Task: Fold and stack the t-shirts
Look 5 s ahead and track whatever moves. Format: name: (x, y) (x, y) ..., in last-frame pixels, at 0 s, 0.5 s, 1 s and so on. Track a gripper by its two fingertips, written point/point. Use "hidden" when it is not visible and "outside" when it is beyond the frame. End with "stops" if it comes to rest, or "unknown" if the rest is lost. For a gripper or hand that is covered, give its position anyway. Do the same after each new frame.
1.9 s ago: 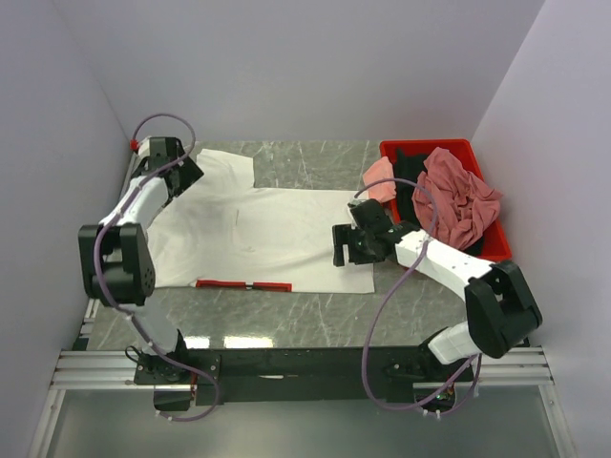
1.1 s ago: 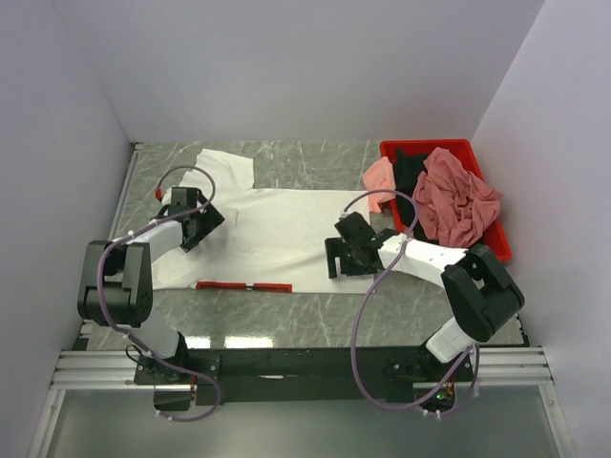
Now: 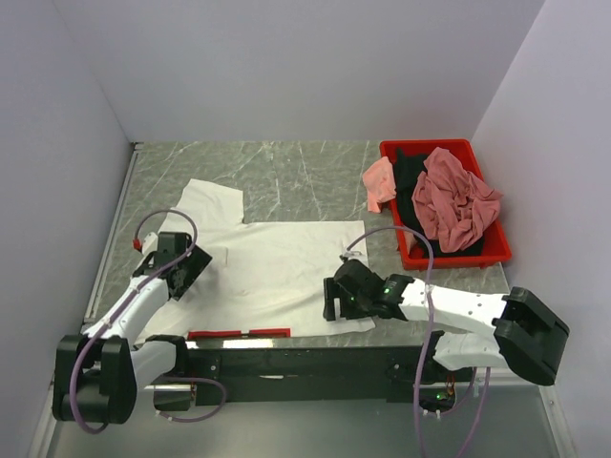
robot's left gripper: (185, 286)/(206, 261) (175, 265)/(195, 237) (164, 202)/(185, 176) (176, 168)/(196, 151) (187, 179)/(201, 169) (192, 185)/(202, 178) (194, 185)/(194, 185) (193, 186)/(193, 186) (194, 175)/(194, 175) (194, 191)/(194, 191) (192, 199)/(192, 199)
robot's right gripper: (325, 316)/(351, 313) (323, 296)/(354, 293) (342, 235)/(375, 239) (345, 235)/(375, 238) (344, 238)/(374, 240) (346, 239)/(376, 241) (347, 239)/(376, 241) (349, 237)/(379, 240) (343, 216)/(370, 222) (350, 217)/(370, 222) (354, 222)/(367, 225)

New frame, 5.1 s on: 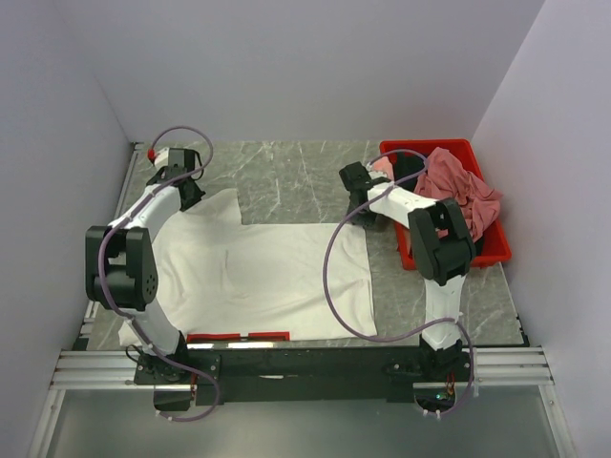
white t-shirt with red print: (245, 276) (246, 277) (248, 280) (250, 285) (253, 290) (253, 292) (255, 300) (256, 300) (256, 301) (256, 301) (257, 285)
robot's left gripper: (191, 201)/(191, 201) (187, 202)/(187, 202) (178, 224)/(178, 224) (160, 253)/(160, 253) (151, 263)/(151, 263) (151, 278)/(151, 278) (147, 291)/(147, 291) (146, 296)/(146, 296) (144, 311)/(137, 275) (168, 270)/(179, 236) (175, 278)/(191, 250)
robot's right gripper: (355, 223)/(365, 226) (359, 225)/(359, 225) (362, 231)/(362, 231) (365, 240)/(365, 240) (369, 237)/(369, 237) (371, 240)/(371, 240) (374, 262)/(374, 262) (367, 270)/(384, 272) (361, 261)/(384, 264) (334, 271)/(357, 271) (330, 261)/(351, 263)

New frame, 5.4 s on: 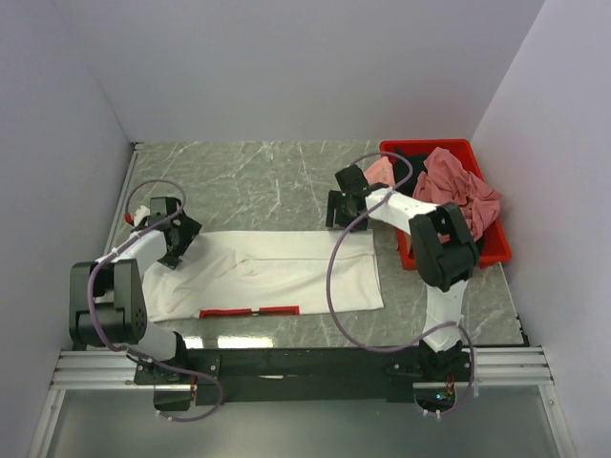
robot's left gripper: (179, 259)/(196, 233) (176, 227)/(194, 201) (191, 283)/(210, 257) (194, 291)/(210, 270) (193, 283)/(204, 267) (199, 274)/(201, 271) (195, 274)/(200, 268) (197, 270)/(197, 270) (203, 268)/(203, 268) (213, 275)/(213, 275) (217, 282)/(217, 282)
robot's right gripper: (329, 228)/(350, 230) (331, 204)/(353, 205) (328, 215)/(351, 214) (330, 225)/(353, 224) (333, 228)/(356, 228) (335, 228)/(359, 227) stops

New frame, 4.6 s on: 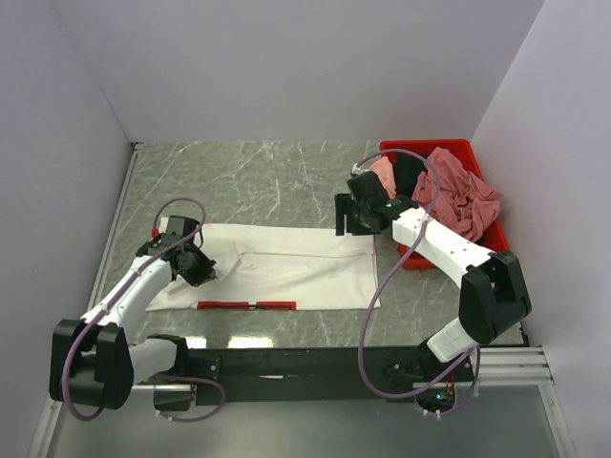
white t-shirt with red print: (258, 267) (258, 267) (258, 267) (258, 265) (262, 253) (277, 238) (280, 235) (283, 231) stops
robot's left gripper: (214, 276)/(214, 276) (217, 285)/(218, 284) (207, 289)/(231, 266) (199, 265)/(220, 242) (204, 239)/(222, 215) (250, 177)/(269, 159) (274, 170)/(292, 152) (280, 159)/(300, 142) (239, 215)/(263, 198) (234, 302)/(263, 287) (237, 321)/(259, 313)
robot's right gripper: (338, 230)/(362, 229) (338, 230)/(361, 229) (338, 231)/(361, 230) (329, 236)/(352, 234) (323, 257)/(345, 254) (291, 319)/(311, 307) (284, 314)/(304, 302) (305, 264)/(331, 257) (339, 264)/(368, 262) (322, 290)/(349, 288) (313, 303)/(337, 303)

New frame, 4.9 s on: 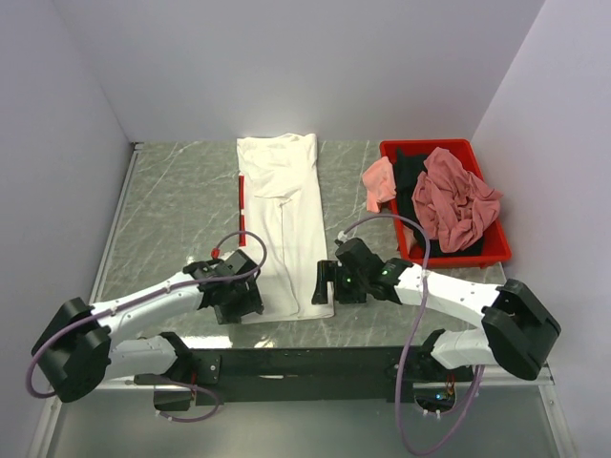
white t-shirt with red print: (284, 231) (283, 231) (282, 232) (281, 237) (280, 229) (279, 212) (279, 204) stops
robot's left gripper: (237, 320)/(260, 311) (242, 323)/(248, 321) (245, 322)/(245, 322) (242, 333)/(242, 333) (250, 309)/(250, 309) (244, 249)/(244, 249) (242, 218)/(242, 218) (249, 208)/(249, 208) (246, 208)/(246, 208) (235, 211)/(254, 202) (217, 223)/(243, 208)
robot's right gripper: (313, 301)/(337, 301) (313, 310)/(335, 310) (321, 313)/(326, 313) (326, 324)/(326, 324) (320, 307)/(320, 307) (316, 243)/(316, 243) (316, 220)/(316, 220) (315, 212)/(315, 212) (314, 211)/(314, 211) (306, 203)/(321, 206) (302, 213)/(322, 213)

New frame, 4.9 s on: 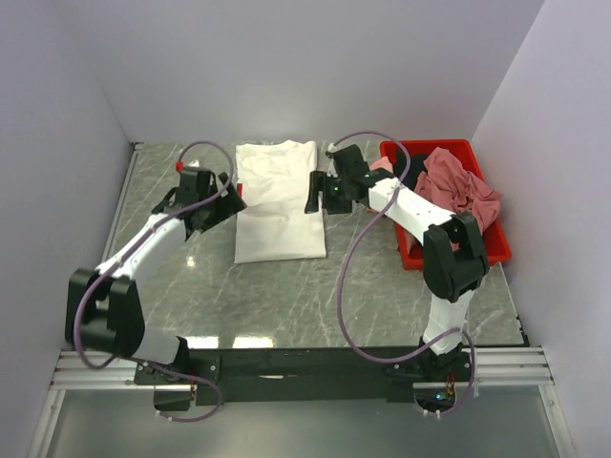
white t-shirt with red print: (279, 202) (279, 202) (279, 202) (279, 202) (279, 202) (279, 202) (279, 202) (279, 202) (279, 202) (277, 212) (276, 236)
robot's left gripper: (218, 220)/(245, 205) (197, 265)/(222, 244) (200, 267)/(225, 246) (213, 264)/(237, 245) (227, 264)/(241, 254) (236, 262)/(237, 261) (237, 261)/(237, 261) (237, 262)/(237, 262) (236, 262)/(236, 262) (225, 251)/(225, 251) (206, 251)/(206, 251)
robot's right gripper: (305, 212)/(325, 213) (251, 219)/(269, 215) (235, 203)/(253, 203) (254, 179)/(273, 180) (312, 217)/(334, 220) (322, 231)/(344, 234) (319, 250)/(339, 251) (317, 259)/(331, 259) (320, 258)/(321, 258) (316, 259)/(316, 259) (316, 278)/(316, 278)

